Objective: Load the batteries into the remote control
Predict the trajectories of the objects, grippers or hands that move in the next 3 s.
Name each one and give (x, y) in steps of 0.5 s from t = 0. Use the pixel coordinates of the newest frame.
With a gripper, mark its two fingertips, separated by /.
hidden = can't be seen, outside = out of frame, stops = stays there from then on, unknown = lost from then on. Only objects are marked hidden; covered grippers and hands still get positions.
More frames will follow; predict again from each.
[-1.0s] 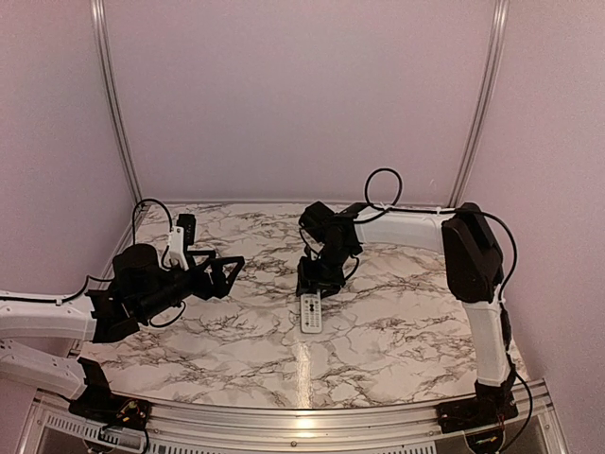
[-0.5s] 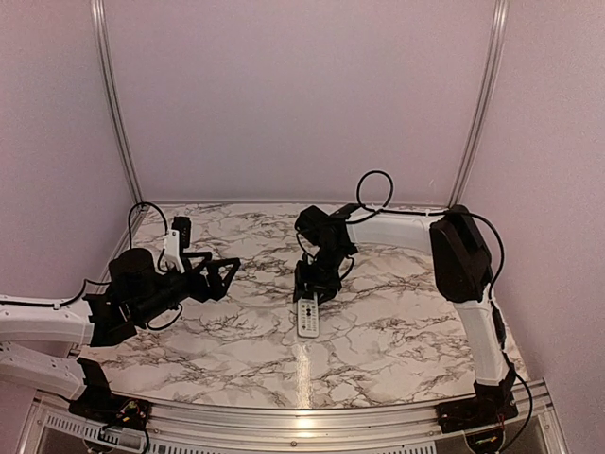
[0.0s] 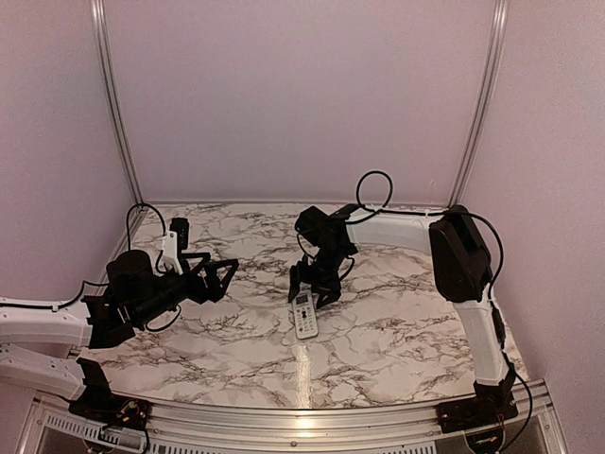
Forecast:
robot's left gripper: (209, 255)/(237, 262) (209, 256)/(238, 264) (213, 258)/(242, 268) (213, 258)/(242, 268) (213, 259)/(243, 268) (221, 239)/(255, 246) (207, 256)/(239, 255)
robot's right gripper: (291, 301)/(317, 307) (291, 292)/(319, 298) (304, 306)/(329, 311) (295, 313)/(318, 319) (291, 316)/(314, 323) (335, 270)/(356, 277) (376, 256)/(392, 263)

